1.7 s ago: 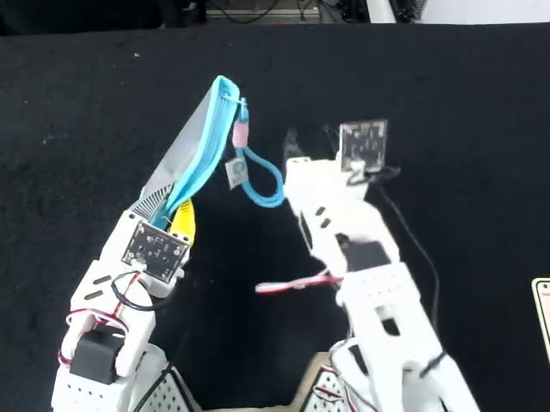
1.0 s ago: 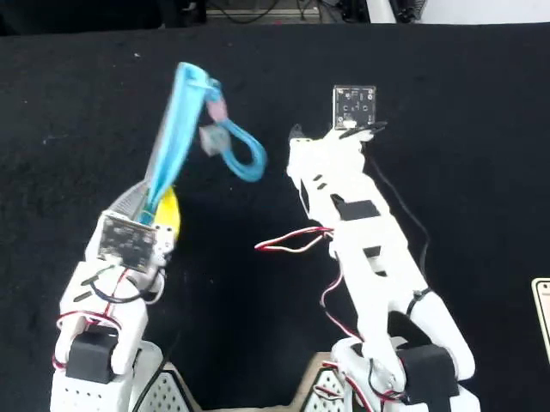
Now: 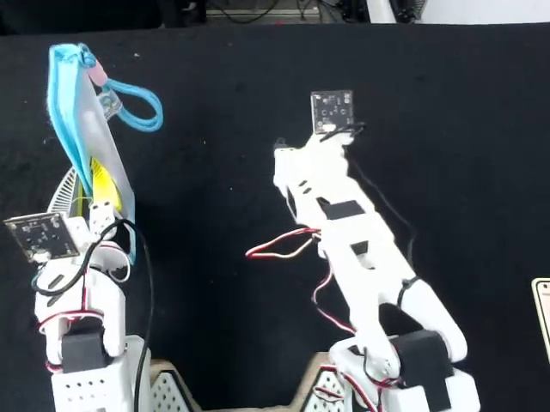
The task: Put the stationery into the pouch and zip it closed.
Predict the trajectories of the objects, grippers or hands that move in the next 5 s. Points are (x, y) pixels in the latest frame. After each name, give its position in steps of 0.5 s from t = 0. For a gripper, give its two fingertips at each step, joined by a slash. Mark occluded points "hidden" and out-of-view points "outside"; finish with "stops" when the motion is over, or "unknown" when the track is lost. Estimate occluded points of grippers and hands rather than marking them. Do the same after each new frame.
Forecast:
translucent blue zipper pouch: (92, 153) (104, 150) (108, 150) (119, 152) (128, 153) (129, 153) (125, 143) (125, 148) (121, 145) (125, 125) (148, 114)
left gripper: (77, 163)/(91, 157) (91, 158)/(105, 153) (97, 155)/(110, 152) (109, 155)/(122, 154) (119, 156)/(132, 157) (120, 156)/(133, 158) (113, 148)/(127, 146) (114, 149)/(127, 147) (108, 138)/(121, 136) (122, 111)/(135, 110) (151, 101)/(163, 102)

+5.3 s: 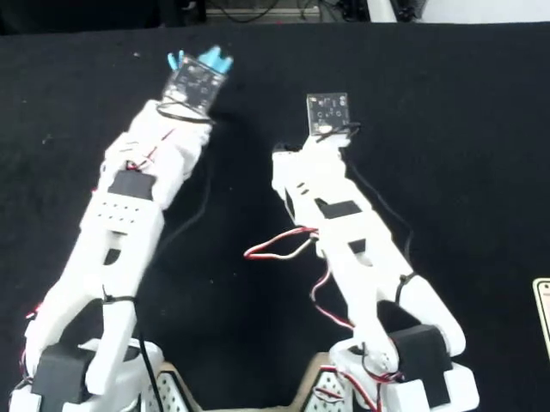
translucent blue zipper pouch: (174, 119) (194, 149) (214, 179) (218, 186) stops
left gripper: (178, 112)/(188, 115) (170, 140)/(190, 143) (161, 168)/(192, 170) (118, 213)/(141, 214) (66, 263)/(77, 261) (103, 264)/(113, 265) (109, 264)/(119, 265) (114, 264)/(124, 265) (119, 264)/(130, 265) (117, 264)/(127, 264) (114, 264)/(124, 263)
right gripper: (278, 143)/(310, 141) (284, 135)/(317, 134) (290, 126)/(323, 128) (295, 128)/(327, 129) (300, 131)/(332, 132) (330, 180)/(360, 179) (338, 208)/(367, 208) (346, 235)/(373, 236) (354, 263)/(380, 264) (348, 264)/(374, 264) (341, 266)/(367, 264)

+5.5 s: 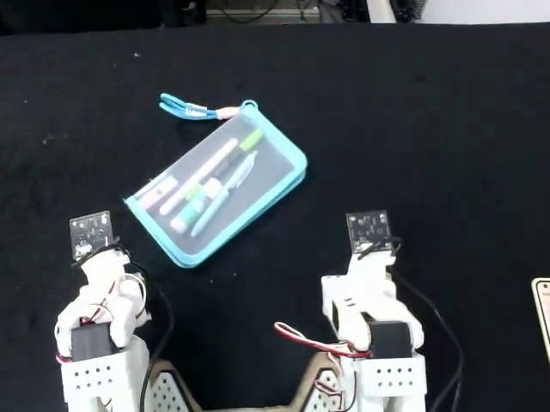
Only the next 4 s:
cream smartphone: (544, 316) (544, 316) (544, 316) (544, 316) (542, 336) hidden hidden hidden hidden

